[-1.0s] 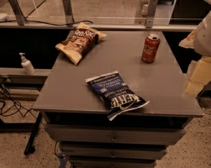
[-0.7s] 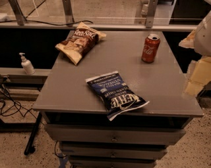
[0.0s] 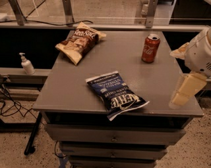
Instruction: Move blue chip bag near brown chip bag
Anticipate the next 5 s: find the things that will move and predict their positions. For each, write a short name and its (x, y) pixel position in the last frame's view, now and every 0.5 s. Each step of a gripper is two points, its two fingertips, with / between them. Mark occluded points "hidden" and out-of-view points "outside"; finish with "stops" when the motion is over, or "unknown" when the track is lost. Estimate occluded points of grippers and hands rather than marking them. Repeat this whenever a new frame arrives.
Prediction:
blue chip bag: (115, 94) (115, 94) (115, 94) (115, 94) (114, 92) (113, 89) (115, 88) (117, 87) (114, 81) (110, 72) (106, 64)
robot gripper: (171, 54)/(173, 106) (162, 66)/(161, 115) (154, 77)/(149, 122) (145, 82)/(139, 121) (139, 90)/(134, 112) (137, 95)/(133, 104) (139, 93)/(136, 99) (140, 90)/(139, 95) (136, 82)/(134, 86) (130, 72)/(128, 76) (123, 62)/(122, 66)

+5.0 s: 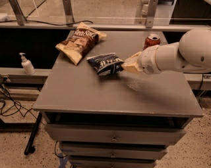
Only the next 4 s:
blue chip bag: (106, 64) (103, 60) (100, 57) (98, 55) (97, 54) (95, 54) stops
robot gripper: (123, 62)/(122, 66) (118, 59)/(117, 63) (113, 56)/(112, 60) (109, 54)/(107, 58) (108, 54)/(104, 60) (107, 53)/(100, 62) (116, 47)/(98, 71) (134, 42)/(110, 75) (158, 38)/(136, 76)

